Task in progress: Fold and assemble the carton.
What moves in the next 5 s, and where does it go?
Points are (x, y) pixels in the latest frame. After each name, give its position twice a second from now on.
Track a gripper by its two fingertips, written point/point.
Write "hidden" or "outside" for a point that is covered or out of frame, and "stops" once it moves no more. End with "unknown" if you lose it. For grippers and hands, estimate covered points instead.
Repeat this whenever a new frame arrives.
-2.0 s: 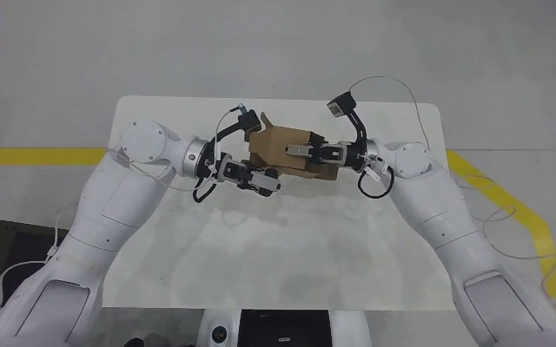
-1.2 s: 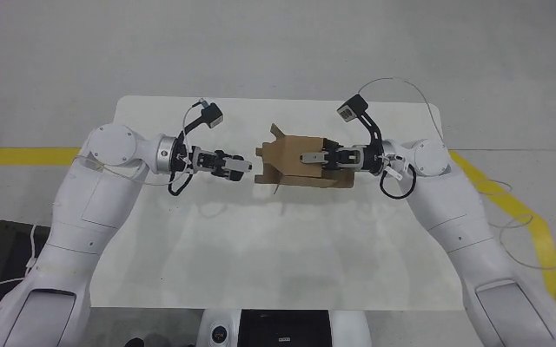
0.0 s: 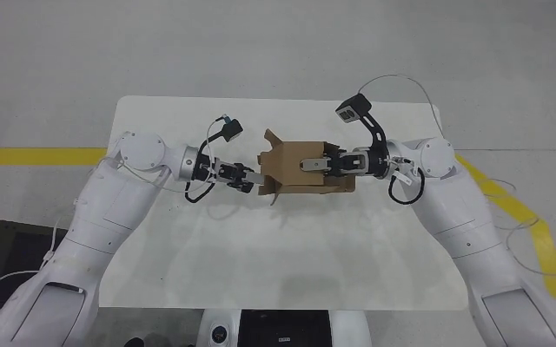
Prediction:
brown cardboard carton: (305, 167) (296, 172) (297, 165) (297, 165) (298, 165) (297, 165) (293, 168) (289, 170) (291, 174) (292, 177) (291, 180)
robot's left gripper: (253, 183)/(267, 179) (256, 179)/(269, 174) (256, 177)/(269, 172) (257, 187)/(275, 190) (252, 177)/(268, 176) (255, 178)/(269, 177) (255, 181)/(270, 180) (256, 182)/(271, 182) (239, 168)/(253, 163) (242, 174)/(257, 170) (246, 177)/(261, 174)
robot's right gripper: (300, 165)/(300, 165) (292, 175)/(292, 175) (295, 167)/(295, 167) (313, 136)/(313, 136) (301, 152)/(301, 152) (291, 169)/(291, 169) (286, 173)/(286, 173) (285, 172)/(285, 172) (295, 182)/(295, 182) (286, 192)/(286, 193) (285, 184)/(285, 184)

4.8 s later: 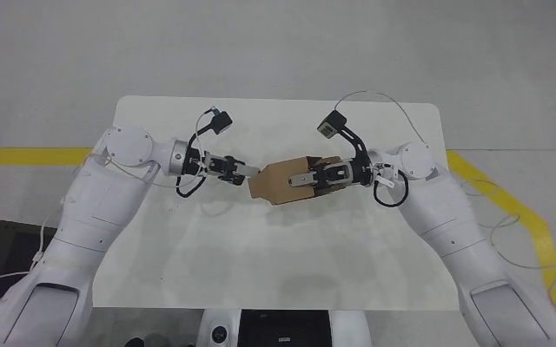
robot's left gripper: (244, 175)/(258, 172) (248, 177)/(263, 174) (244, 173)/(259, 170) (239, 171)/(258, 174) (238, 174)/(260, 173) (233, 173)/(252, 169) (241, 175)/(260, 173) (247, 178)/(266, 177) (253, 178)/(270, 176) stops

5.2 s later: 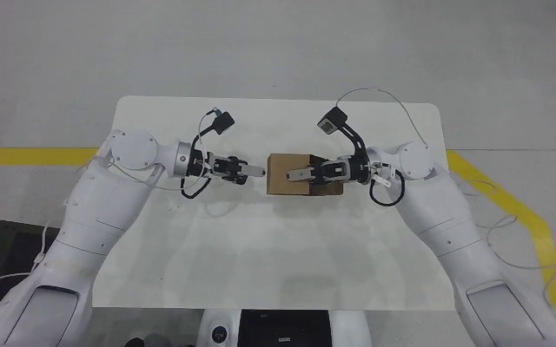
brown cardboard carton: (301, 175) (300, 192) stops
robot's left gripper: (247, 174)/(263, 171) (231, 164)/(250, 181) (227, 164)/(248, 204) (231, 161)/(246, 212) (241, 161)/(255, 215) (252, 168)/(266, 221) (249, 165)/(265, 217) (256, 163)/(268, 215) (271, 166)/(284, 216) (273, 161)/(285, 210) (273, 160)/(286, 209)
robot's right gripper: (287, 176)/(287, 176) (282, 191)/(282, 191) (279, 191)/(281, 194) (300, 180)/(299, 188) (326, 183)/(316, 189) (332, 192)/(319, 196) (332, 192)/(319, 196) (334, 202)/(323, 209) (329, 199)/(320, 206) (319, 181)/(310, 194) (326, 186)/(317, 199)

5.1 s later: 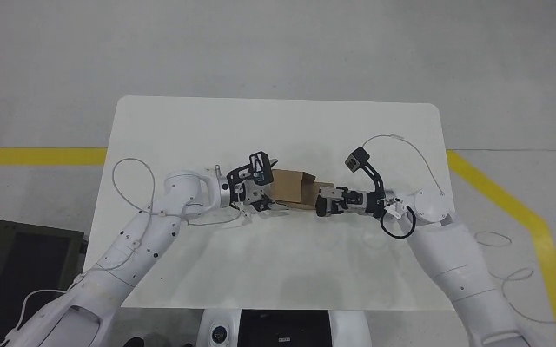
robot's right gripper: (322, 191)/(313, 204) (315, 190)/(307, 202) (305, 186)/(297, 199) (303, 182)/(294, 195) (323, 183)/(311, 195) (321, 175)/(316, 187) (309, 190)/(305, 201) (306, 180)/(299, 194) (302, 180)/(293, 196) (301, 179)/(292, 194) (328, 172)/(317, 187)

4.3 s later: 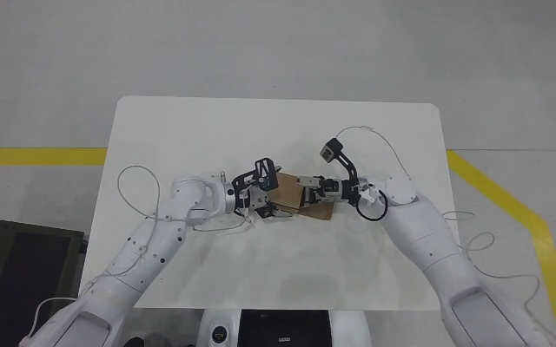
brown cardboard carton: (299, 196) (301, 195) (303, 193) (304, 192) (301, 192) (297, 192) (291, 193) stops
robot's right gripper: (300, 180)/(292, 196) (317, 175)/(306, 190) (347, 174)/(342, 187) (339, 187)/(336, 198) (334, 179)/(328, 194) (334, 177)/(321, 195) (323, 179)/(313, 200) (311, 182)/(302, 200) (309, 187)/(304, 200) (304, 195)/(305, 200) (305, 198)/(306, 201)

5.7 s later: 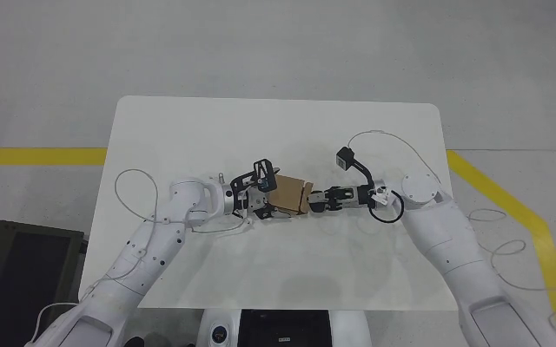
robot's right gripper: (307, 199)/(308, 202) (306, 198)/(308, 201) (302, 197)/(304, 199) (306, 193)/(308, 196) (309, 188)/(311, 191) (309, 187)/(311, 190) (304, 189)/(306, 191) (306, 186)/(309, 189) (317, 185)/(317, 185) (305, 191)/(305, 191) (305, 188)/(305, 188)

